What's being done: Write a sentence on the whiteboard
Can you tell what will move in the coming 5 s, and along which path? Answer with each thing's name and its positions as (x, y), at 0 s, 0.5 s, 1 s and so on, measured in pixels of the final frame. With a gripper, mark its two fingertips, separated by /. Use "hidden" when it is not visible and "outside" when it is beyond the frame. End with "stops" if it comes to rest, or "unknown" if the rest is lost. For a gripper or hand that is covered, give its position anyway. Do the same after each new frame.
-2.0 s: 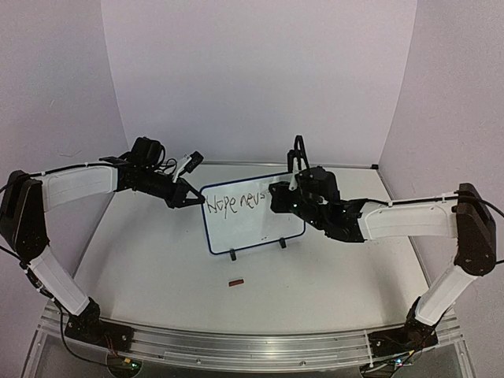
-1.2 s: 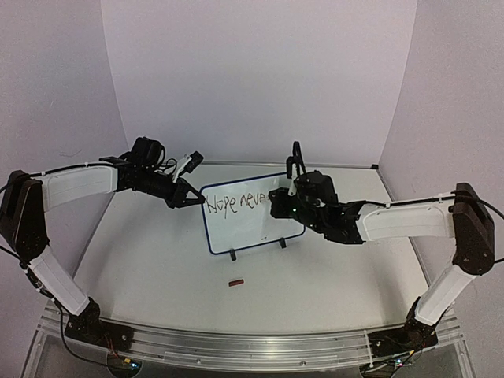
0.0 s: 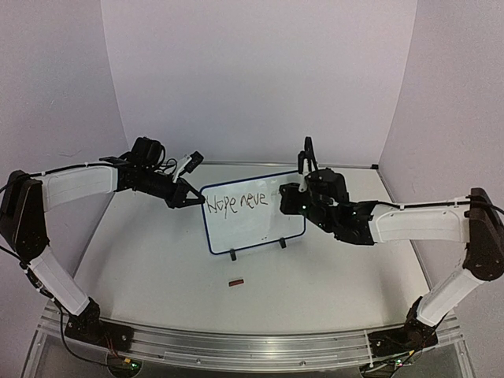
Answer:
white marker pen: (283, 189) (279, 188) (278, 190) (278, 193) (278, 193) (279, 191) (281, 189) (286, 186) (298, 183) (304, 183) (300, 186)
right gripper: (280, 191)/(280, 187) (276, 190)/(276, 185) (274, 192)/(274, 187) (274, 195)/(275, 190) (275, 195)/(275, 190) (276, 193)/(276, 188) (277, 190)/(277, 185) (282, 188)/(283, 183) (295, 185)/(295, 180) (302, 185)/(302, 180) (298, 188)/(298, 183)

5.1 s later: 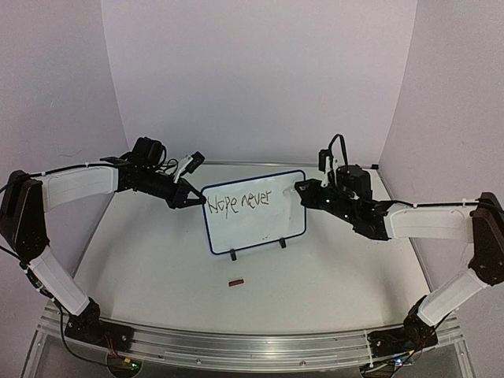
white marker pen: (298, 187) (295, 186) (293, 186) (295, 186) (296, 185) (297, 187) (296, 197) (294, 198) (302, 185) stops
right gripper: (296, 189)/(296, 183) (292, 187)/(293, 183) (290, 188)/(291, 183) (291, 187)/(292, 182) (293, 186)/(294, 182) (294, 189)/(294, 184) (292, 198)/(293, 193) (290, 199)/(291, 194) (299, 185)/(300, 181) stops

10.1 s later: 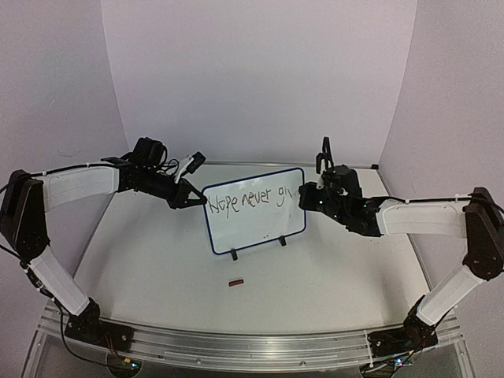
white marker pen: (302, 191) (302, 188) (302, 184) (306, 179) (307, 184) (306, 186) (307, 186) (306, 185) (306, 184) (306, 188) (308, 189)
right gripper: (299, 192)/(300, 187) (299, 190)/(300, 185) (299, 186)/(300, 180) (304, 180)/(304, 175) (305, 185)/(305, 180) (303, 188)/(303, 183) (304, 187)/(304, 182) (304, 186)/(304, 181) (303, 185)/(303, 180) (303, 189)/(304, 185) (305, 191)/(305, 186)

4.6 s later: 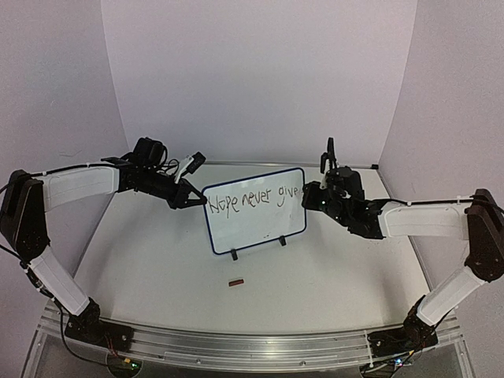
white marker pen: (306, 189) (308, 189) (308, 189) (306, 190) (287, 203) (257, 221) (234, 221) (230, 224) (228, 227) (228, 231) (229, 226)
right gripper: (303, 191)/(304, 186) (305, 191)/(306, 186) (305, 191)/(305, 186) (303, 192)/(303, 187) (284, 205)/(284, 199) (253, 222)/(253, 217) (230, 223)/(230, 218) (226, 226)/(226, 220) (224, 229)/(224, 223) (224, 233)/(224, 227) (226, 227)/(226, 222)

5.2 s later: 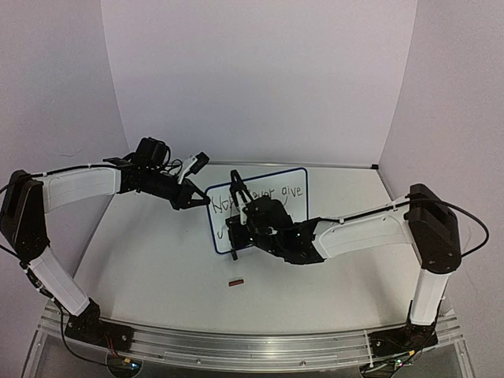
white marker pen: (230, 223) (232, 220) (233, 220) (247, 207) (261, 193) (268, 195) (254, 204) (241, 213) (237, 221) (237, 239) (239, 233)
right gripper: (227, 224)/(226, 220) (228, 221)/(228, 216) (229, 222)/(229, 217) (244, 208)/(244, 203) (258, 195)/(258, 188) (265, 197)/(265, 191) (251, 206)/(251, 200) (237, 215)/(237, 209) (234, 223)/(234, 218) (233, 240)/(233, 235) (236, 235)/(236, 229)

